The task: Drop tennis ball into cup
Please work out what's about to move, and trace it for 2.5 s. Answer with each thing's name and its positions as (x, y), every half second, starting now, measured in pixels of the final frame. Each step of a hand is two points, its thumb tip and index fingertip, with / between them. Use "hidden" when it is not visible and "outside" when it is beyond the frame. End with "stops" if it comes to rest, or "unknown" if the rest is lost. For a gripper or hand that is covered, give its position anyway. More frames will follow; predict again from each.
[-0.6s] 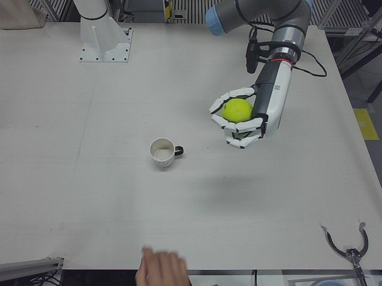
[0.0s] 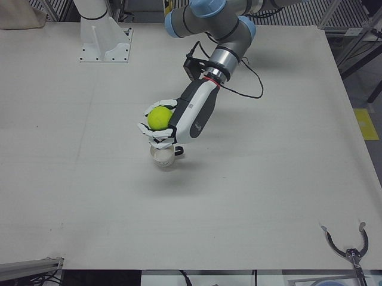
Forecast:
yellow tennis ball: (160, 119) (152, 121) (151, 123) (155, 132) (160, 143) (164, 150)
robot hand: (146, 115)/(138, 124) (139, 116)/(131, 126) (138, 117)/(130, 131) (137, 116)/(130, 141) (136, 114)/(130, 152) (135, 113)/(130, 160)

